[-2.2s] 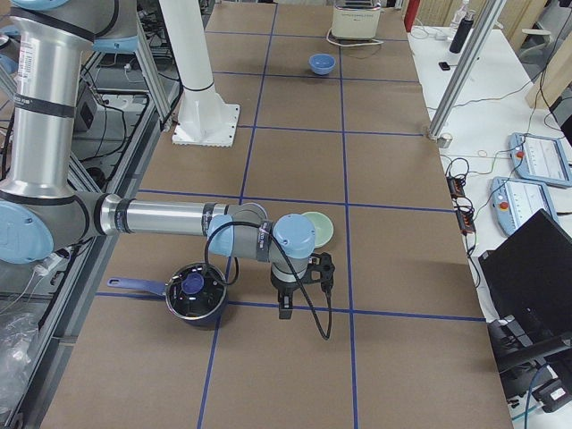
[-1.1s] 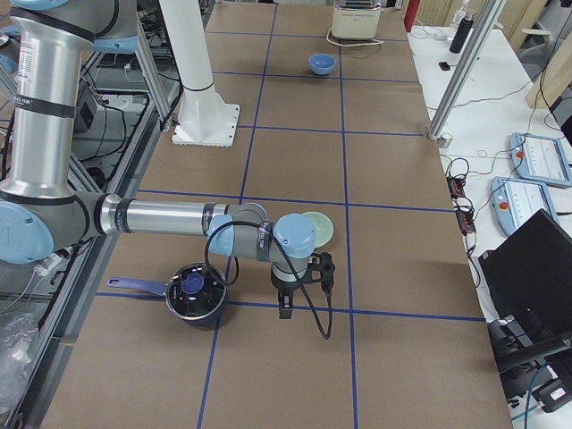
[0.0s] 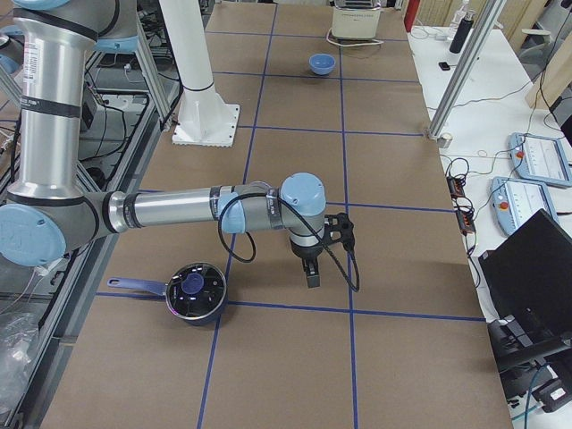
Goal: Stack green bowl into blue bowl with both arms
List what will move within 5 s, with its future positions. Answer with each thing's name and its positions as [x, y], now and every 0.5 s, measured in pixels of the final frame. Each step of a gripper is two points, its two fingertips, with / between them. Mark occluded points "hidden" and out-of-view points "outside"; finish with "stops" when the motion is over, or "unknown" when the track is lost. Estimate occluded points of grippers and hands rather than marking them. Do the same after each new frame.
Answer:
blue bowl: [322, 63] [322, 63] [321, 64] [320, 64] [320, 67] [324, 79] [311, 101] [301, 120] [303, 123] stops
robot's left gripper: outside/[332, 7] [325, 35]/[324, 42] [322, 50]/[321, 57] [321, 58]/[320, 60] [321, 59]/[321, 59] [323, 73]/[323, 74] [305, 100]/[305, 100] [303, 111]/[303, 112] [304, 113]/[303, 114] [304, 113]/[304, 114] [306, 108]/[306, 115]

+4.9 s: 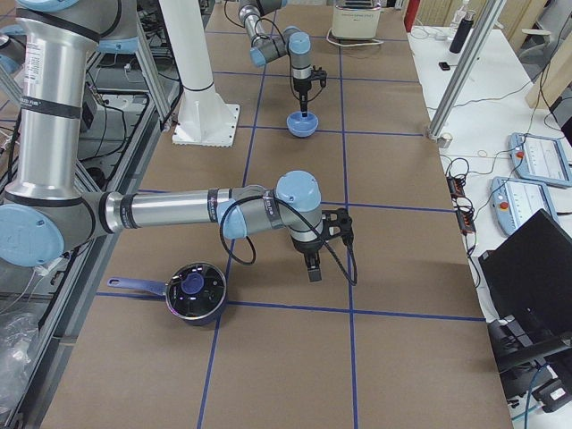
green bowl: hidden [313, 230] [313, 230] [313, 230] [313, 230] [313, 230] [313, 230] [313, 230] [312, 229] [314, 209] [325, 157]
robot's left gripper: [305, 111]/[305, 116] [314, 86]/[314, 96] [328, 37]/[325, 47] outside outside outside stops
robot's right gripper: [311, 246]/[316, 276] [313, 243]/[319, 272] [316, 235]/[321, 265] [318, 219]/[320, 247] [316, 213]/[317, 238] [321, 219]/[326, 241] [319, 236]/[323, 253] [316, 242]/[318, 253] [314, 245]/[315, 248] [316, 231]/[317, 233] [330, 170]/[330, 171]

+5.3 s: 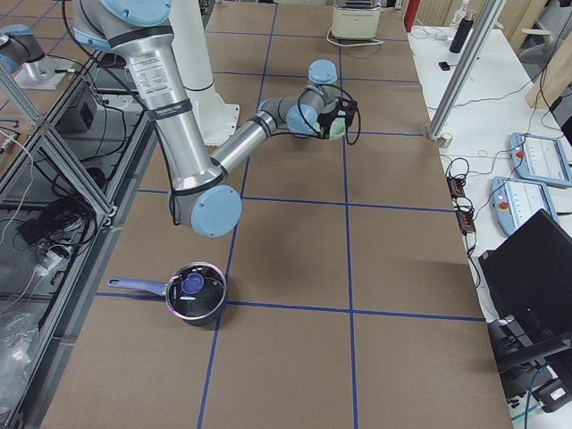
green bowl: [331, 126] [314, 119] [303, 115] [303, 117] stops
robot's right gripper: [326, 137]/[326, 138] [304, 123]/[304, 124] [297, 124]/[297, 125] [298, 125]/[298, 125] [298, 129]/[298, 130] [298, 129]/[298, 130] [297, 129]/[297, 130] [298, 129]/[297, 131] [308, 113]/[302, 128] [335, 118]/[331, 136] [351, 168]/[352, 189]

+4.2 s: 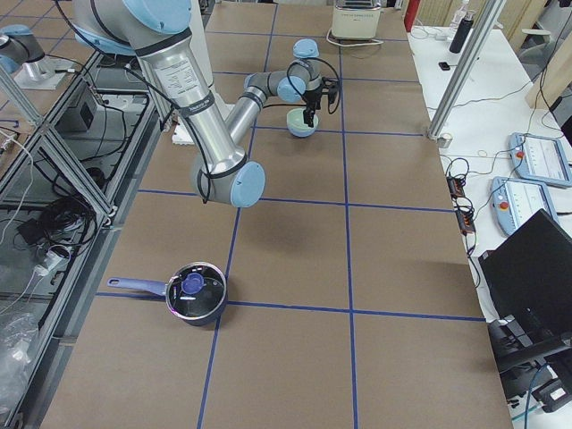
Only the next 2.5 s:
robot's right gripper: [318, 111]/[312, 127] [346, 133]/[343, 152] [345, 200]/[348, 223] [304, 267]/[305, 296] [286, 282]/[285, 313] [286, 282]/[284, 313]

